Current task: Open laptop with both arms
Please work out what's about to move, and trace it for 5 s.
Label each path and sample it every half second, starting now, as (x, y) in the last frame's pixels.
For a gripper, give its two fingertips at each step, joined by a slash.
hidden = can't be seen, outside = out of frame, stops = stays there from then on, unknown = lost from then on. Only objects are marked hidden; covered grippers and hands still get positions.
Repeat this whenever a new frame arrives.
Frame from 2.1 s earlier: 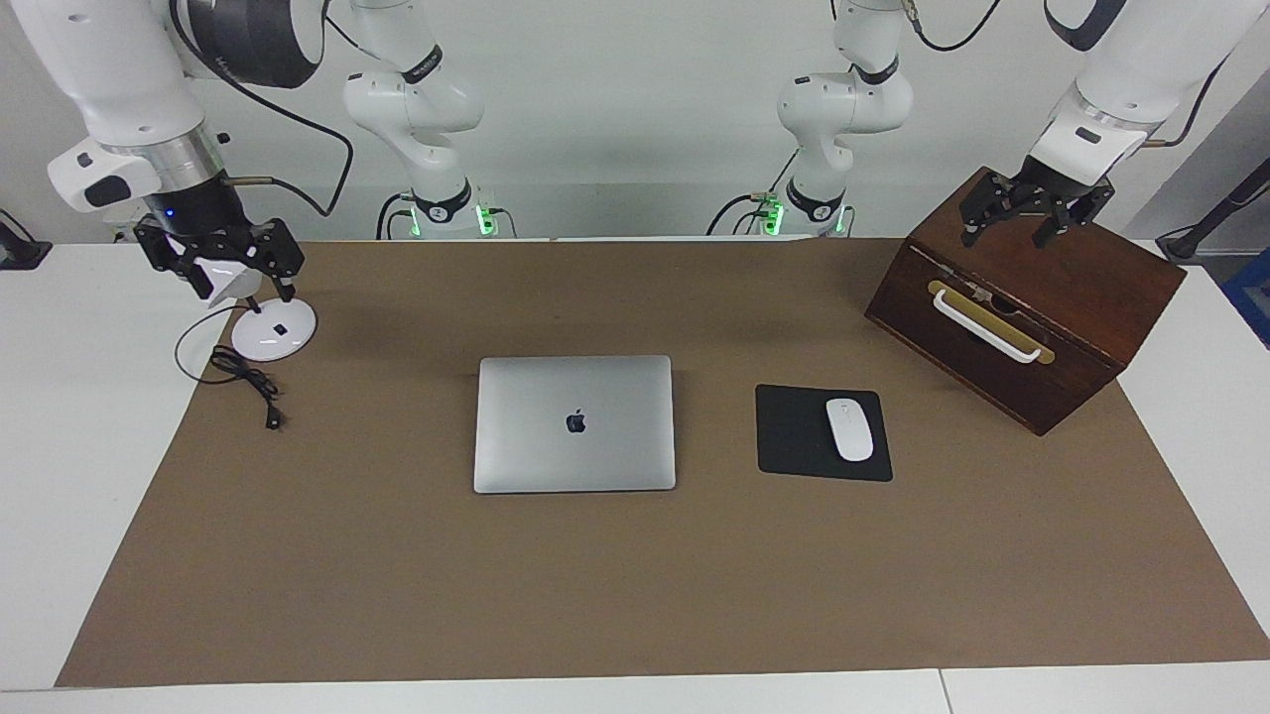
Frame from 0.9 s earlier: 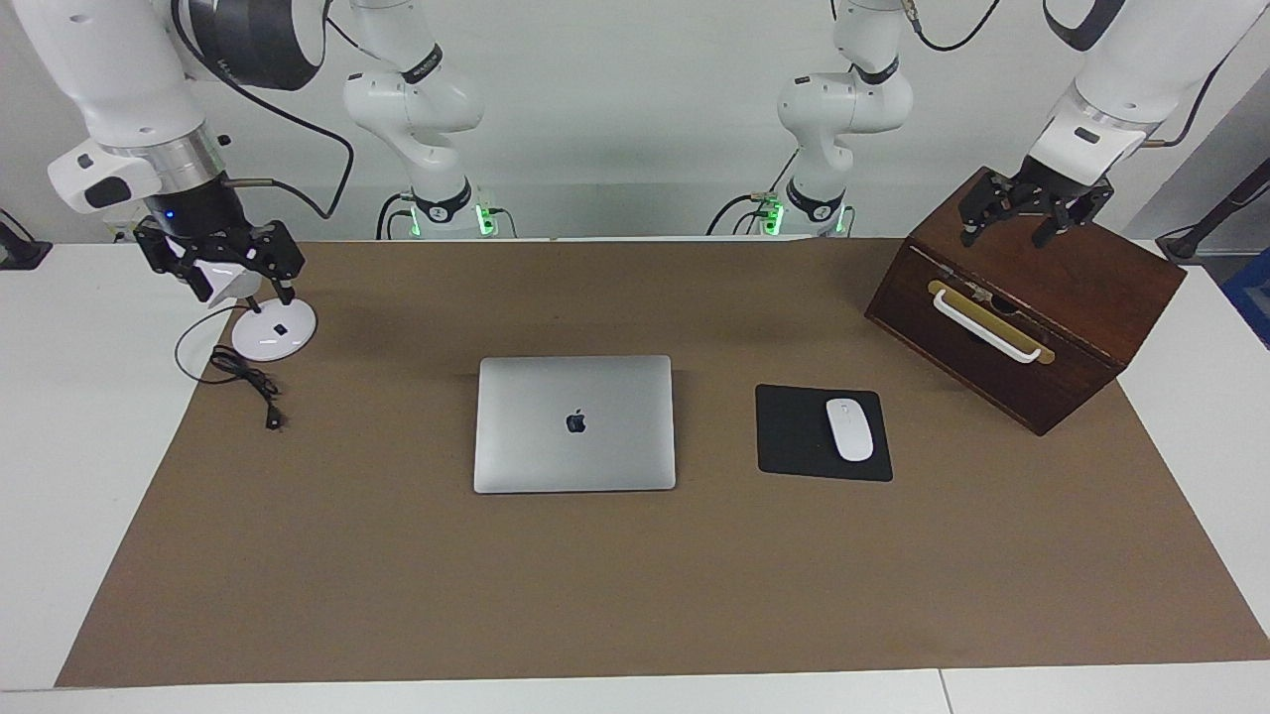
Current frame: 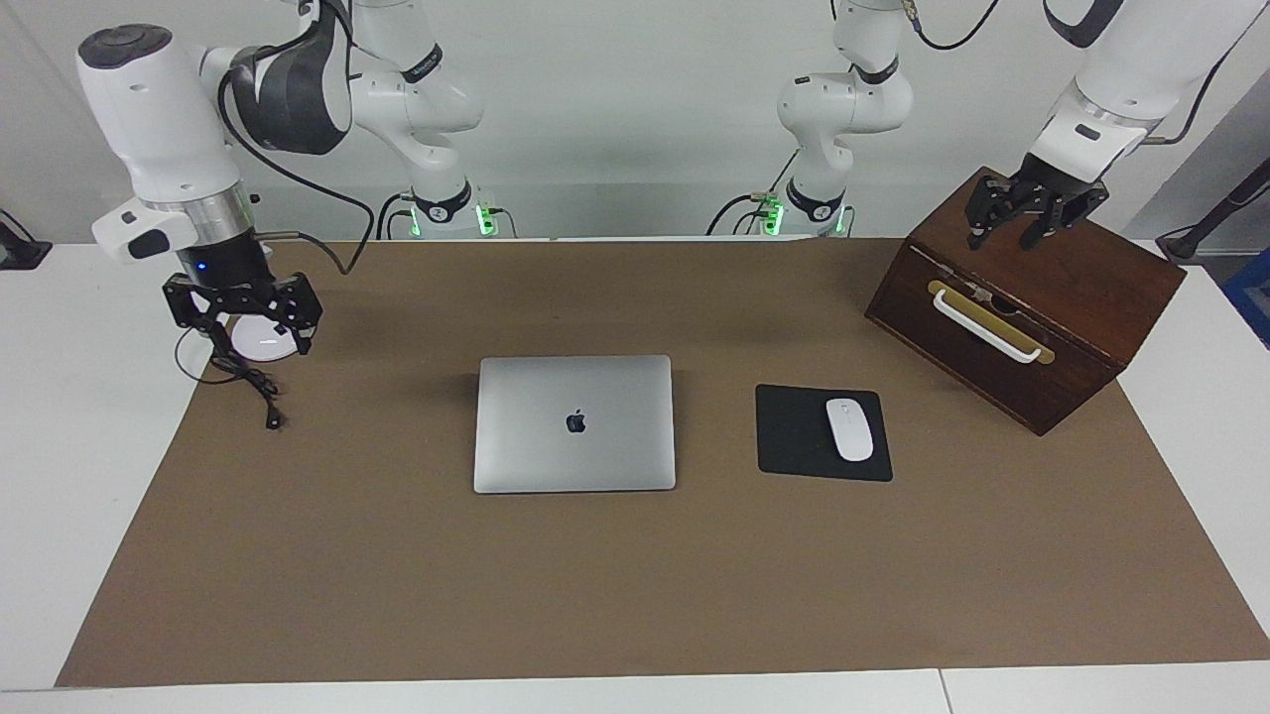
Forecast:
robot's left gripper: (978, 242)/(1025, 242) (1001, 250)/(1001, 250) (955, 293)/(955, 293) (877, 312)/(878, 312) (804, 319)/(804, 320) (753, 330)/(754, 331) (713, 347)/(714, 347) (689, 356)/(690, 357) (674, 373)/(674, 373) (667, 387)/(667, 387) (662, 393)/(663, 393)
robot's right gripper: (229, 352)/(303, 352) (244, 358)/(315, 355) (273, 363)/(336, 358) (345, 359)/(400, 347) (438, 349)/(487, 337) (482, 339)/(527, 325) (509, 361)/(555, 349) (515, 380)/(564, 368) (494, 356)/(543, 343) (507, 335)/(552, 320) (537, 316)/(569, 306)

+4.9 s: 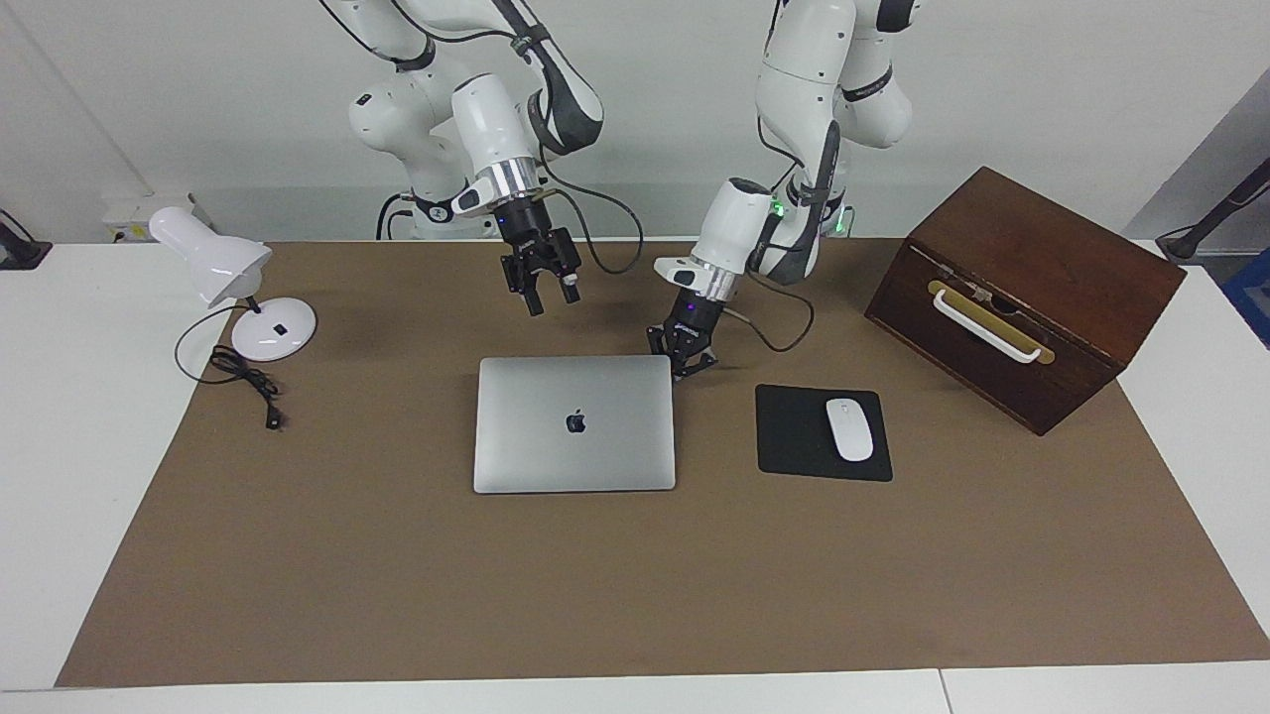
robot's right gripper: (539, 316)/(573, 304) (537, 319)/(563, 315) (547, 323)/(570, 323) (552, 339)/(574, 342) (552, 355)/(573, 361) (551, 365)/(572, 373) (573, 353)/(596, 359) (574, 352)/(596, 358) (564, 360)/(585, 367) (570, 368)/(592, 375) (578, 378)/(599, 384)

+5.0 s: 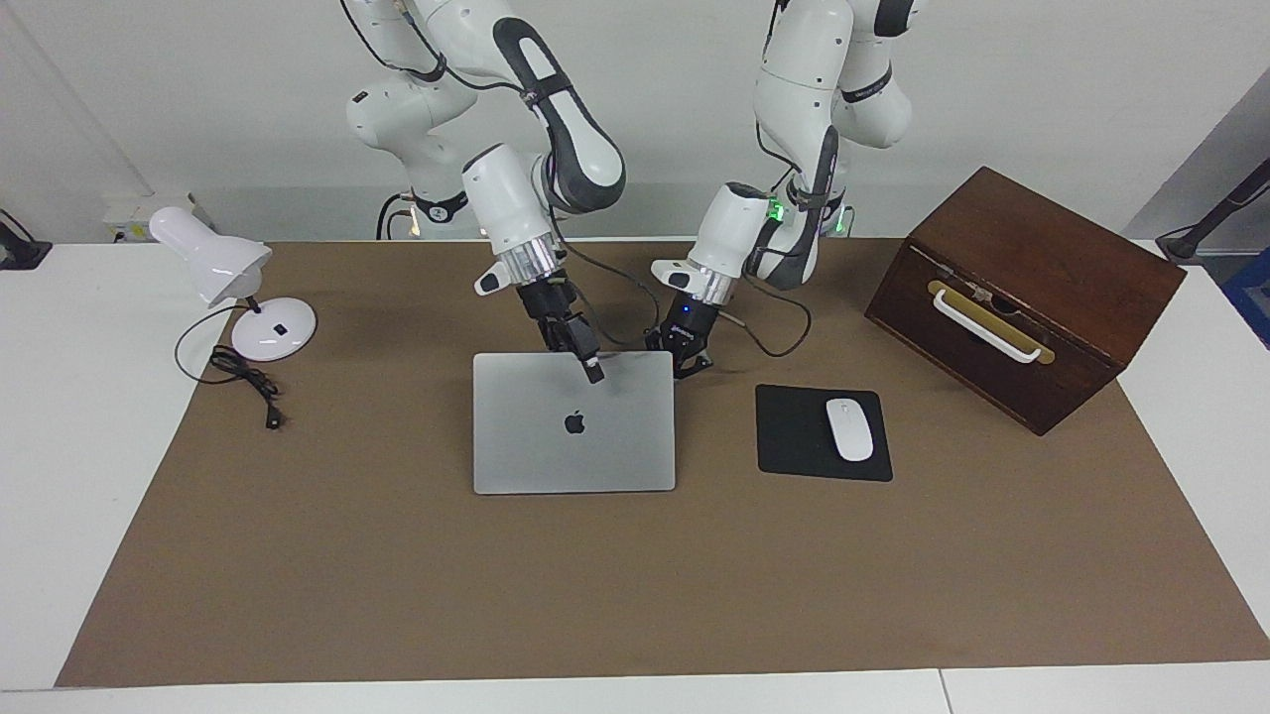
robot's left gripper: (658, 396)/(658, 396) (657, 397)/(657, 397) (657, 397)/(657, 397) (657, 397)/(657, 397) (657, 397)/(657, 397) (657, 397)/(657, 398) (649, 403)/(649, 404) (646, 392)/(646, 392) (659, 353)/(659, 353) (724, 314)/(724, 315) (855, 282)/(856, 282)
robot's right gripper: (579, 379)/(600, 384) (587, 394)/(610, 396) (581, 415)/(606, 414) (563, 437)/(590, 434) (535, 455)/(565, 453) (506, 463)/(546, 462) (488, 462)/(536, 459) (478, 449)/(530, 444) (394, 388)/(453, 386) (263, 304)/(332, 300) (235, 273)/(310, 270)

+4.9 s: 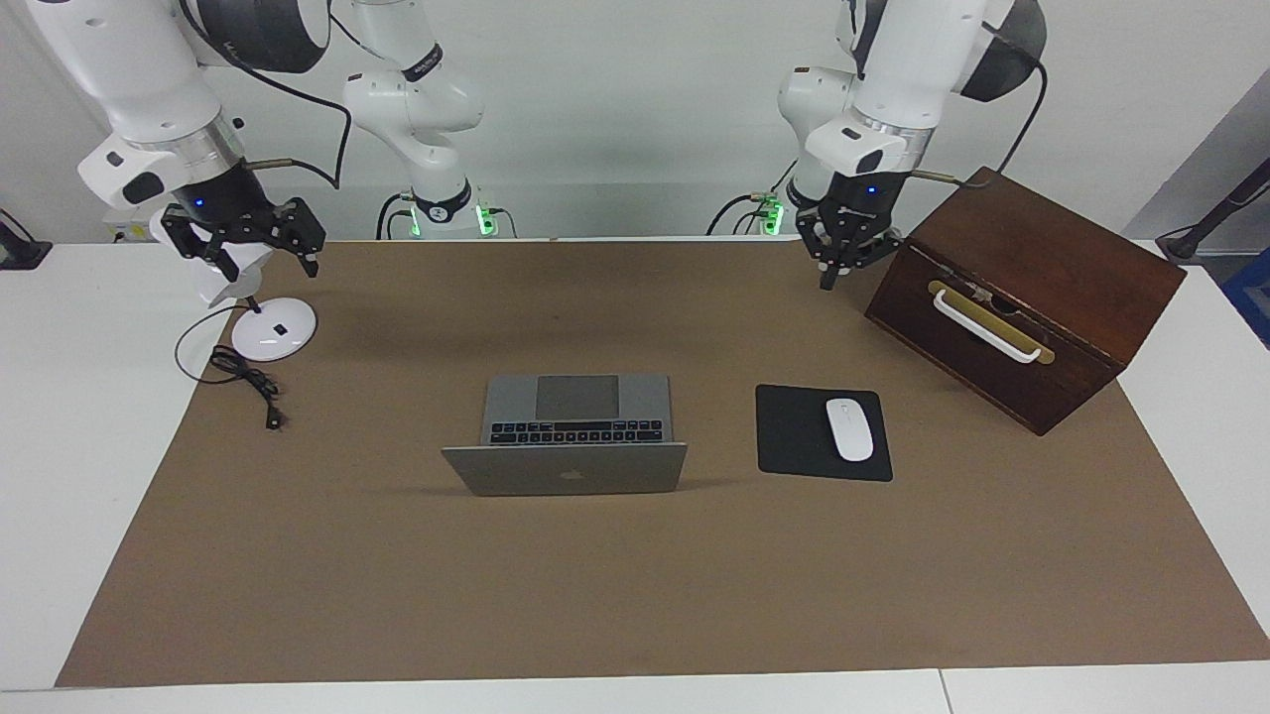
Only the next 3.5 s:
robot's left gripper: (827, 285)/(827, 285) (916, 270)/(958, 274) (986, 255)/(1052, 256) (994, 233)/(1062, 234) (972, 255)/(1038, 258) stops

